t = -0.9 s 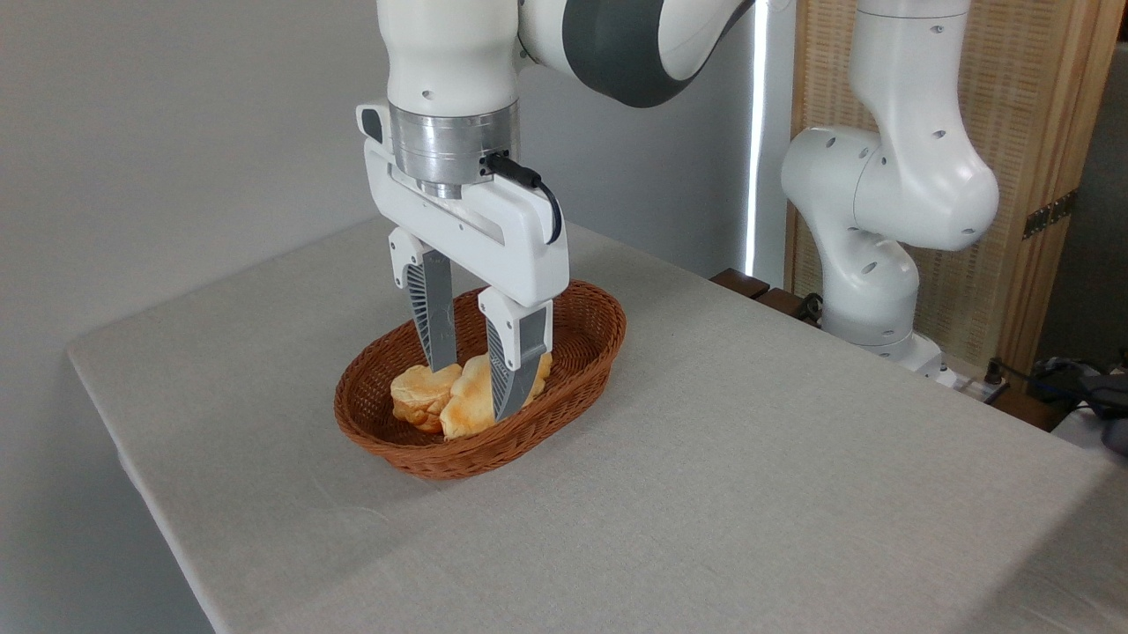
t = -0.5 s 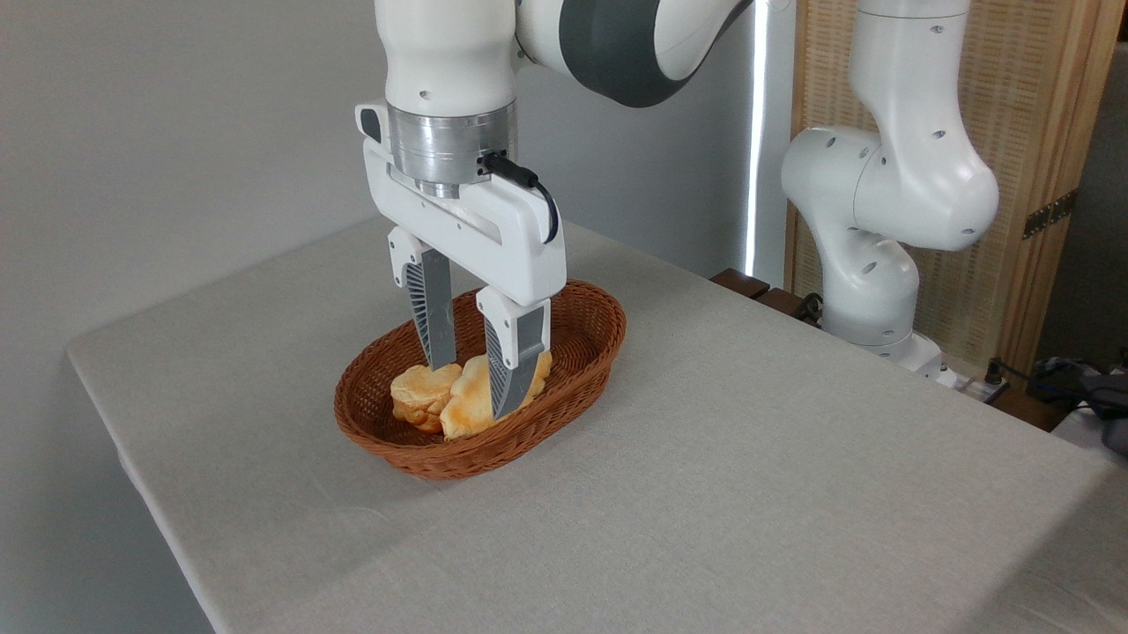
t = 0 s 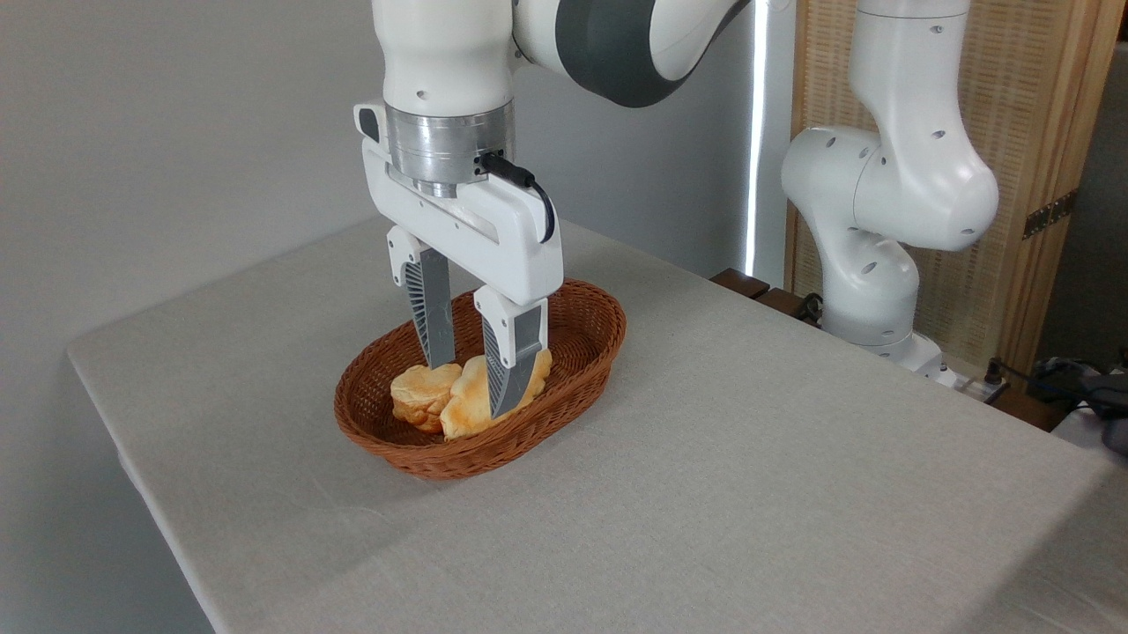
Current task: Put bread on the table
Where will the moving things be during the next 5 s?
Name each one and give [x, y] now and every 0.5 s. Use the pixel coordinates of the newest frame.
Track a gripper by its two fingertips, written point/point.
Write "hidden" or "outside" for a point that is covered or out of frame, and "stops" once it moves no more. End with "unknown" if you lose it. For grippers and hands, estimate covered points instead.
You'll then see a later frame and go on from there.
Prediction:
long braided bread: [493, 393] [493, 393] [493, 392] [493, 391] [495, 391] [495, 390] [491, 391] [483, 368] [514, 406] [557, 449] [583, 465]
robot gripper: [439, 366]/[499, 416] [450, 362]/[505, 412] [458, 359]/[508, 407] [460, 359]/[503, 401] [466, 365]/[507, 405] [475, 375]/[499, 397] [476, 375]/[494, 390] [470, 353]/[486, 365] [506, 380]/[522, 393] [537, 410]/[553, 424] [541, 417]/[557, 432]

